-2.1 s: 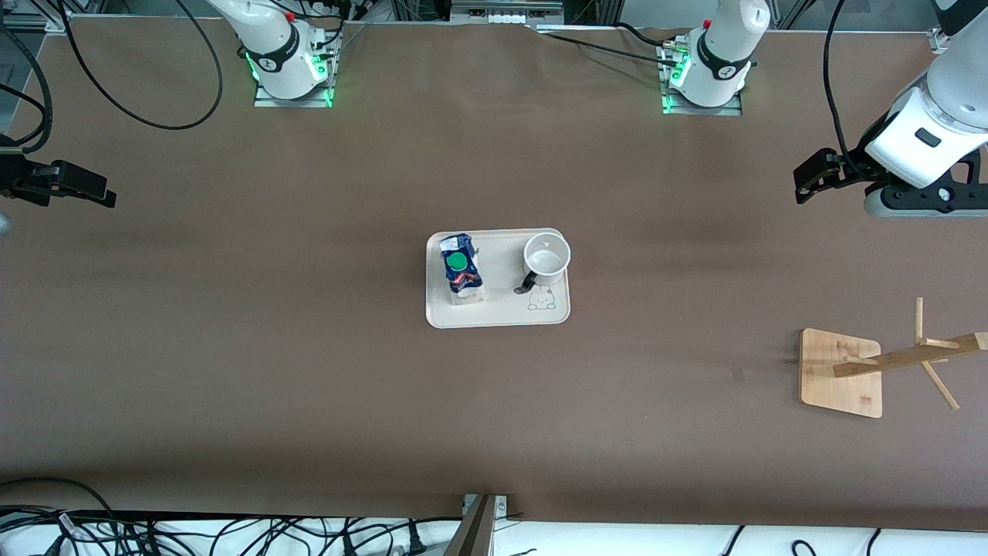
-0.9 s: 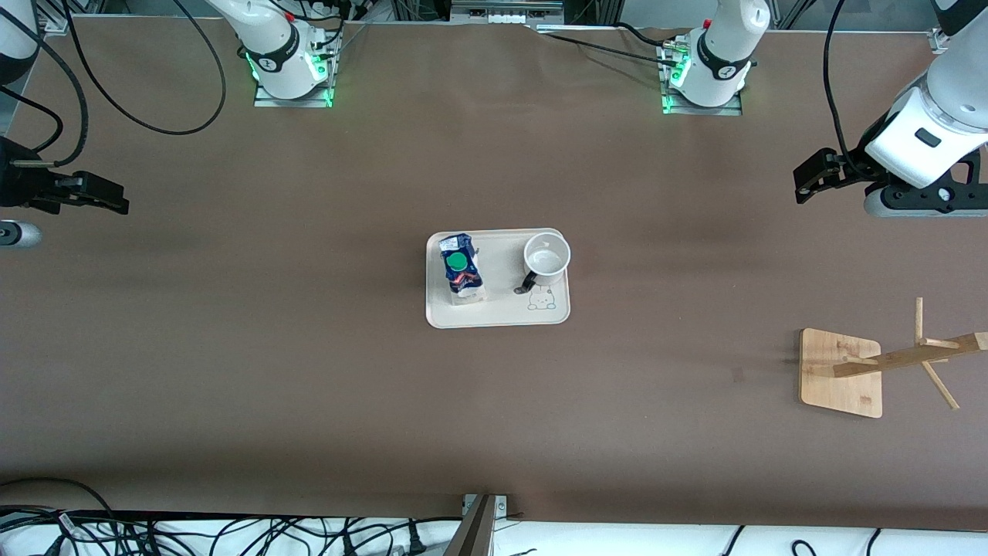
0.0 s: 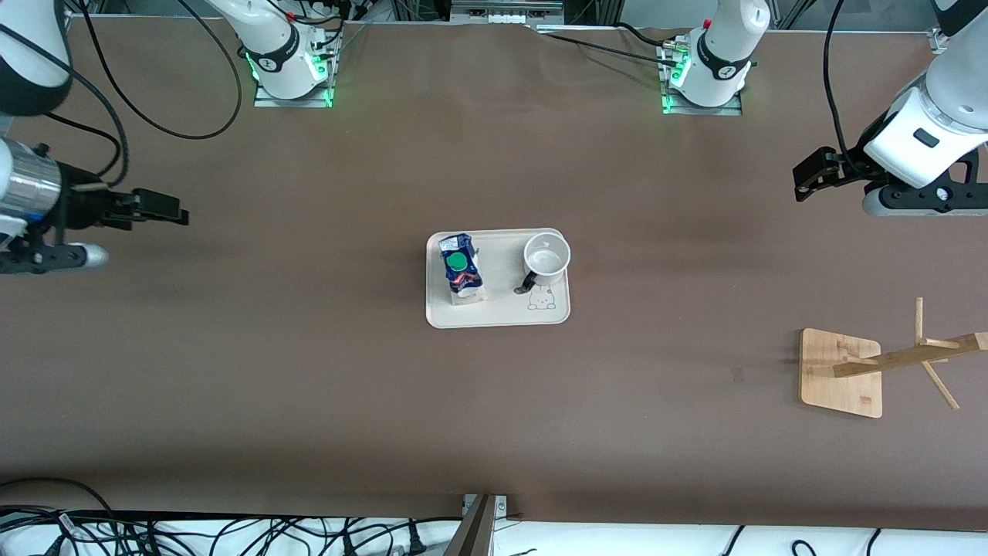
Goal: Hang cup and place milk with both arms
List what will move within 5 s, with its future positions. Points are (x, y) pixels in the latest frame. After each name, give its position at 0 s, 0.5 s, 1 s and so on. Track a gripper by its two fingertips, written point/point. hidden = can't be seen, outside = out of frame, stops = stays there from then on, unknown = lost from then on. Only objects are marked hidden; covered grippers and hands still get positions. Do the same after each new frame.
blue and white milk carton: (462, 267) (462, 267) (462, 267) (462, 267) (462, 267) (462, 267) (462, 267) (462, 267) (463, 267) (464, 265) (393, 258)
robot's left gripper: (800, 195)/(864, 195) (800, 195)/(864, 195) (800, 195)/(864, 195) (800, 195)/(864, 195) (800, 195)/(864, 195) (800, 195)/(864, 195) (800, 195)/(864, 195) (796, 194)/(860, 194) (787, 191)/(849, 191) (768, 199)/(830, 202) (688, 198)/(746, 211)
robot's right gripper: (132, 224)/(184, 219) (216, 251)/(264, 241) (298, 262)/(343, 245) (354, 266)/(398, 247) (405, 265)/(450, 252) (420, 261)/(466, 253) (437, 262)/(481, 254) (442, 262)/(485, 253) (455, 262)/(473, 257) (457, 261)/(472, 257) (424, 240)/(440, 236)

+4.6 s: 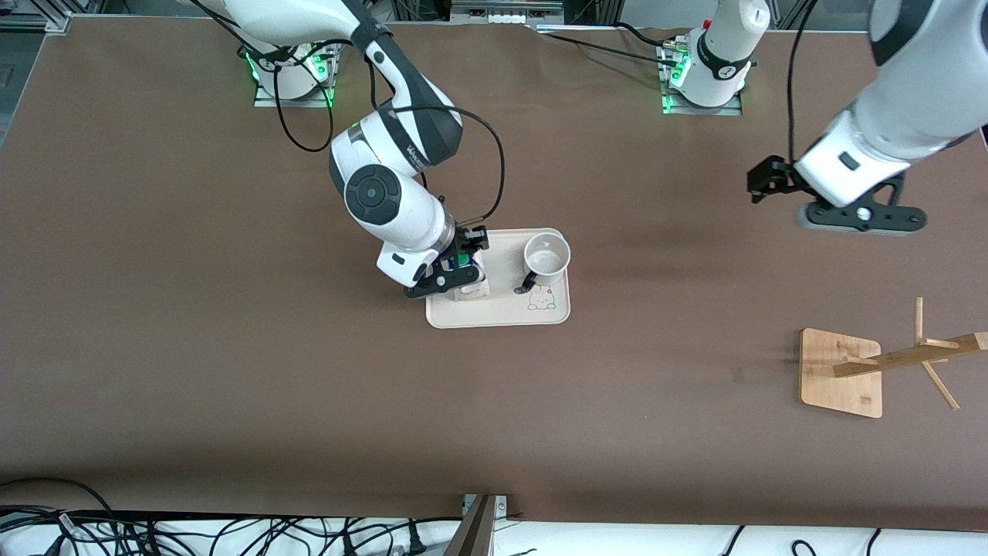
blue and white milk carton: (465, 264) (369, 255) (274, 247) (210, 245) (200, 258) (195, 269) (203, 274) (211, 279) stops
white smiley mug: (545, 259) (545, 259) (545, 259) (545, 259) (545, 259) (547, 260) (553, 263) (559, 266) (630, 289) (783, 327) (859, 324)
robot's left gripper: (756, 197)/(817, 201) (662, 202)/(718, 219) (591, 232)/(632, 262) (535, 232)/(566, 265) (525, 229)/(552, 262) (529, 223)/(555, 252) (533, 234)/(543, 244) (532, 241)/(534, 243) (598, 260)/(602, 262) (764, 306)/(768, 307) (852, 303)/(856, 303)
robot's right gripper: (457, 257)/(471, 253) (391, 236)/(408, 232) (253, 238)/(271, 236) (174, 228)/(190, 228) (166, 247)/(182, 247) (181, 268)/(197, 268) (189, 273)/(214, 273) (174, 274)/(219, 274) (141, 267)/(188, 260) (39, 252)/(104, 236) (30, 263)/(97, 245)

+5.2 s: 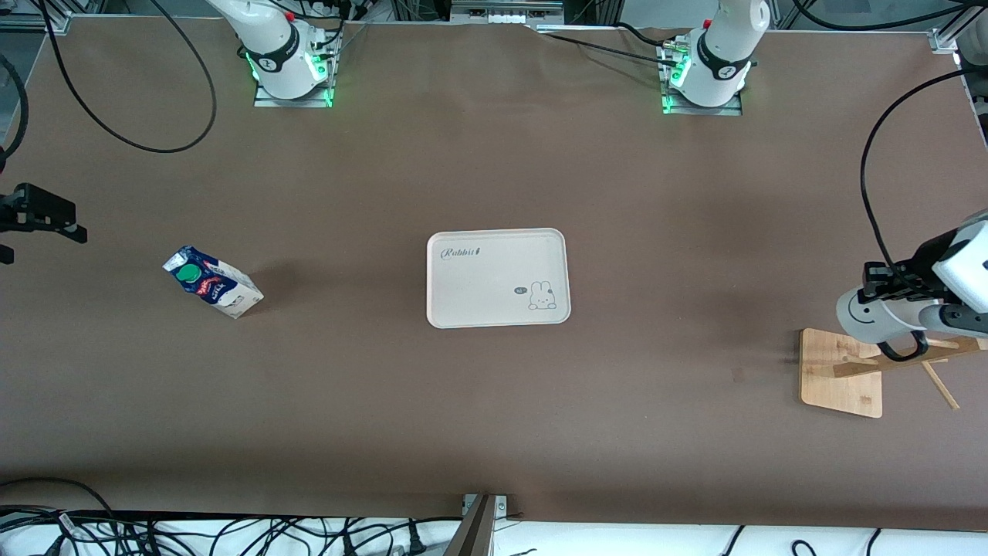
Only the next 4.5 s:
white smiley mug: (877, 318) (893, 320) (900, 340) (905, 355) stops
robot's left gripper: (861, 297)/(865, 298) (881, 298)/(885, 299) (884, 289)/(909, 292) (838, 251)/(893, 259) (827, 240)/(889, 250) (834, 221)/(900, 226) (824, 208)/(887, 213) stops
robot's right gripper: (15, 255)/(83, 237) (45, 213)/(108, 214) (53, 199)/(116, 203) (53, 203)/(116, 206) (58, 205)/(120, 207) (62, 208)/(123, 210) (59, 212)/(123, 210) (50, 213)/(116, 211) (22, 210)/(92, 210) (18, 208)/(88, 208)

